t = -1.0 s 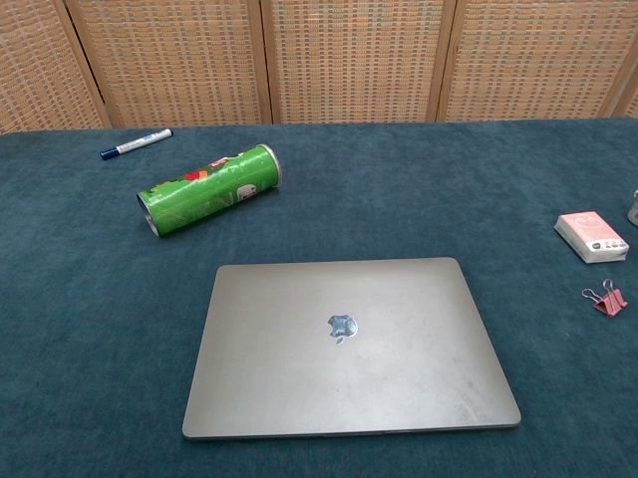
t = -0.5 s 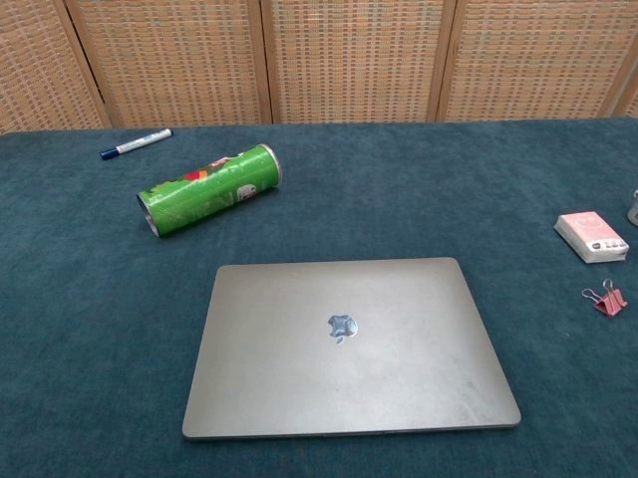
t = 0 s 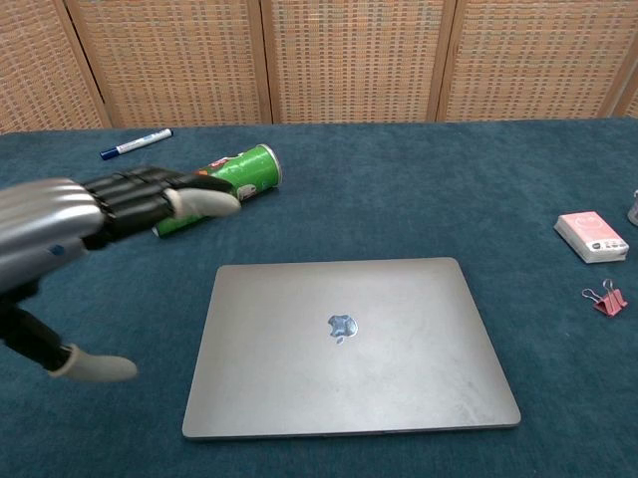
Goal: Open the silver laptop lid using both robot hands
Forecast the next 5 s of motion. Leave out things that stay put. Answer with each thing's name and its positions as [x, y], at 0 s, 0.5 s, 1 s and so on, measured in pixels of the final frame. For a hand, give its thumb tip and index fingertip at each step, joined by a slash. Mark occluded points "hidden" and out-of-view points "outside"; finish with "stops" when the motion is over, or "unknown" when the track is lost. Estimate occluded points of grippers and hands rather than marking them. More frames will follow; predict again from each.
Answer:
silver laptop: [348, 349] [348, 349] [348, 349] [348, 349] [348, 348] [355, 329] [361, 303] [366, 289] [362, 285] [360, 284] [356, 284]
left robot hand: [134, 370]/[237, 206] [287, 423]/[419, 302] [319, 444]/[448, 337] [335, 444]/[458, 340] [347, 445]/[466, 338] [363, 403]/[458, 325] [370, 339]/[459, 259] [381, 283]/[472, 200] [372, 252]/[462, 168] [370, 244]/[456, 159] [361, 241]/[444, 157]
right robot hand: outside outside outside outside outside outside outside outside [625, 323]/[557, 297] [563, 321]/[489, 320] [544, 334]/[473, 331]

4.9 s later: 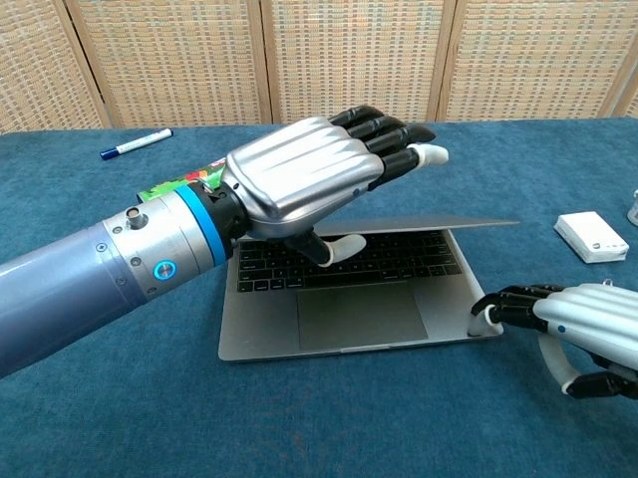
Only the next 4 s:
silver laptop: [356, 284] [356, 281] [354, 267] [349, 233] [347, 220] [345, 212] stops
left robot hand: [363, 241]/[446, 156] [351, 238]/[431, 156] [320, 208]/[391, 128] [280, 156]/[336, 74] [242, 127]/[283, 47] [209, 99]/[243, 19] [195, 81]/[229, 0] outside outside
right robot hand: [544, 335]/[473, 332] [543, 334]/[473, 331] [545, 333]/[476, 330] [550, 333]/[480, 330] [552, 334]/[481, 332] [554, 325]/[481, 322] [588, 253]/[515, 238] [636, 164]/[568, 135] outside

